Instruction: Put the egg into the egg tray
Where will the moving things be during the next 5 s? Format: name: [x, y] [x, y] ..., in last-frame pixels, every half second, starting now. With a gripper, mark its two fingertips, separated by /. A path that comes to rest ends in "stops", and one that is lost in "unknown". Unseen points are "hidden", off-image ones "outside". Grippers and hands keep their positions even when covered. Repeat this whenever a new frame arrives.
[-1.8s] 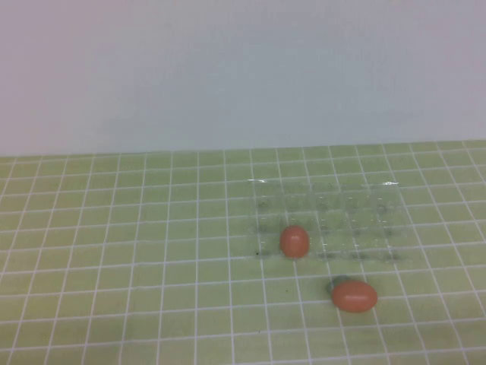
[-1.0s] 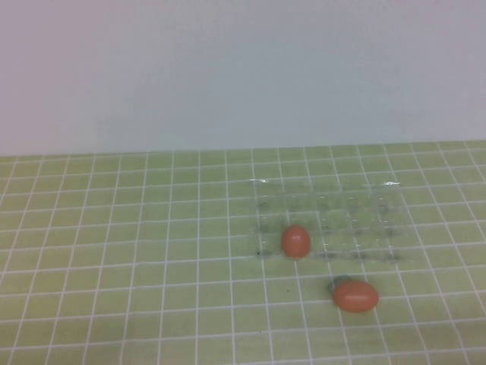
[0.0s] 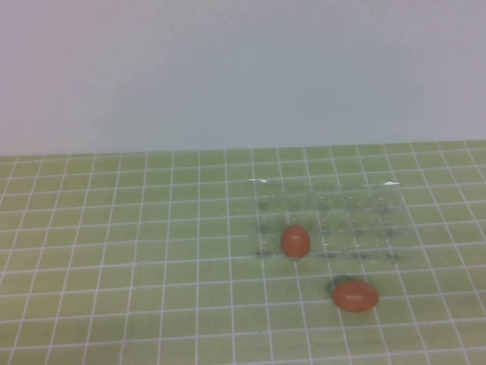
robot's right gripper: outside outside [383, 282]/[385, 276] [360, 323]/[370, 269] [347, 331]/[353, 278] [347, 326]/[353, 275] [352, 328]/[350, 277] [351, 329]/[349, 279] [351, 321]/[352, 271] [354, 313]/[356, 271] [347, 314]/[351, 275]

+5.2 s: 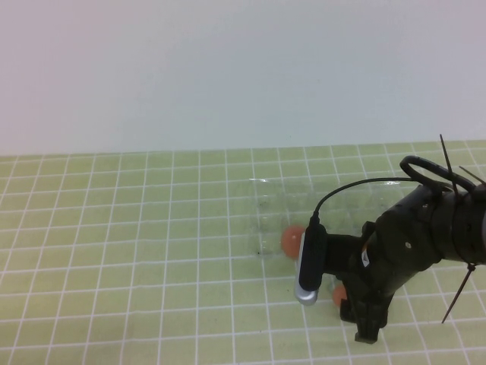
brown egg: [355, 296] [347, 294] [318, 205] [328, 214] [323, 218] [324, 224] [327, 227] [330, 230] [331, 229] [330, 227] [329, 233]
clear plastic egg tray: [327, 219] [327, 219] [327, 219] [327, 219] [327, 218] [325, 217] [321, 218] [318, 219] [315, 221] stops
robot's right gripper: [349, 317]/[352, 283] [339, 311]/[344, 284] [311, 204]/[337, 196] [308, 219]/[333, 215] [305, 222]/[330, 218] [309, 224]/[334, 220] [305, 226]/[330, 221] [314, 232]/[339, 228] [317, 227]/[342, 225] [316, 223]/[341, 220] [313, 233]/[338, 229]

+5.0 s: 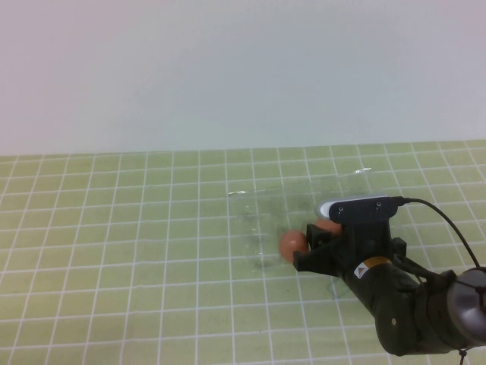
brown egg: [329, 233] [327, 236] [324, 240] hidden hidden hidden [321, 243] stops
robot's right gripper: [313, 233]/[338, 229] [311, 235]/[338, 231] [308, 241]/[337, 234] [305, 220]/[336, 210] [330, 144]/[336, 142] [389, 106]/[389, 106] outside outside outside outside outside

